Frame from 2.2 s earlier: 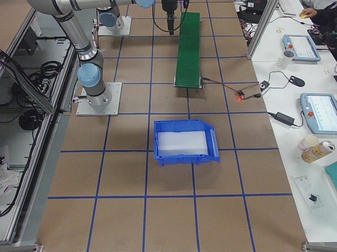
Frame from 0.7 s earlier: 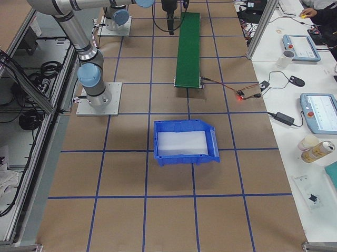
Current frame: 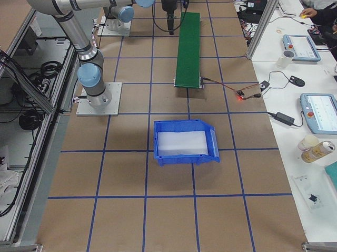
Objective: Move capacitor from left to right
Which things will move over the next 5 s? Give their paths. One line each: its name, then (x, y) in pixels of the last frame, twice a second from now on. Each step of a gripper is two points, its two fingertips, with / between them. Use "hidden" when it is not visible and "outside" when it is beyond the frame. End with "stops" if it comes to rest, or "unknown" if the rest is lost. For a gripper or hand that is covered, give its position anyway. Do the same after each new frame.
robot's left gripper: outside outside outside outside/(180, 0) outside/(179, 0) outside outside outside/(191, 2) (194, 10)/(194, 12) (194, 14)/(194, 16) (193, 16)/(193, 18)

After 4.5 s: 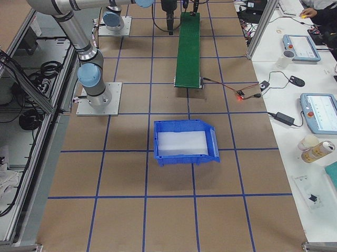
robot's left gripper: (194, 14)/(194, 16) (193, 16)/(193, 18) (194, 18)/(194, 21) (193, 7)/(194, 12) outside/(184, 0) outside stops
robot's right gripper: (172, 25)/(171, 35) (172, 26)/(171, 36) (172, 28)/(172, 38) (177, 42)/(178, 52) (187, 56)/(188, 66) (189, 61)/(190, 72) (189, 61)/(190, 73) stops

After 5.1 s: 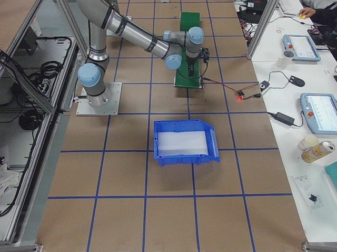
small dark cylindrical capacitor: hidden hidden hidden hidden hidden hidden (192, 75) (195, 81) (196, 97) (193, 113) (189, 128)
robot's right gripper: (189, 64)/(190, 75) (189, 61)/(189, 73) (190, 58)/(189, 70) (191, 57)/(189, 69) (190, 58)/(189, 69) (188, 64)/(187, 74) (189, 71)/(189, 75) (193, 79)/(194, 83) (195, 93)/(196, 97) (188, 120)/(190, 125) (185, 141)/(188, 146)

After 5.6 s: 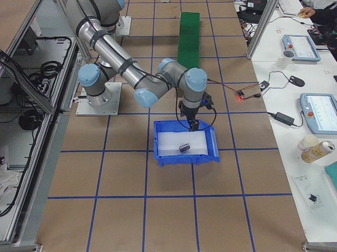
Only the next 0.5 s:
robot's right gripper: (183, 117)/(190, 130) (182, 72)/(187, 85)

